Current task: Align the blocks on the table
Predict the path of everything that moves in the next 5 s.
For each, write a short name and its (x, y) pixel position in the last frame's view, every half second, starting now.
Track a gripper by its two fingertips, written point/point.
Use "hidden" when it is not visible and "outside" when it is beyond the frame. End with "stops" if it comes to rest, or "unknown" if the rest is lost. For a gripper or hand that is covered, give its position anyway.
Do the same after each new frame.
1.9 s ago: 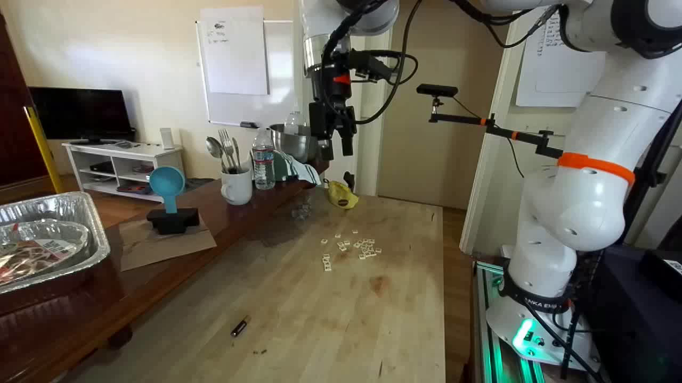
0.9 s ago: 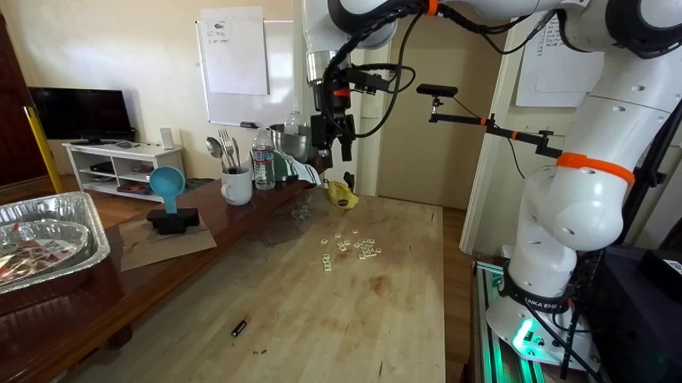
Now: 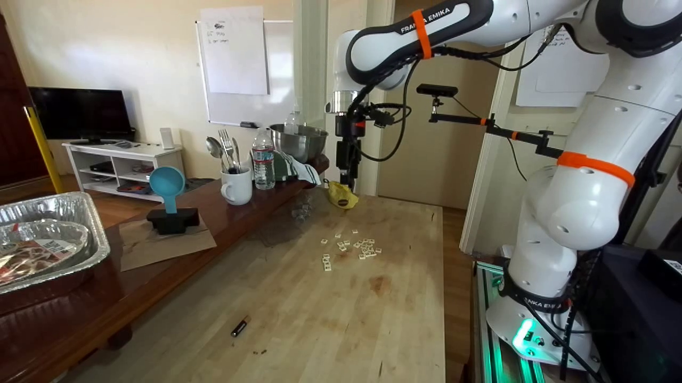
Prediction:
gripper: (354, 178)/(346, 184) (357, 179)/(350, 185) (365, 193)/(368, 205) (359, 210)/(364, 223) (356, 209)/(361, 222) (349, 218)/(354, 230) (347, 233)/(349, 236) (346, 242)/(346, 243) (346, 246)/(346, 246) (345, 246)/(345, 247) (339, 248)/(339, 248)

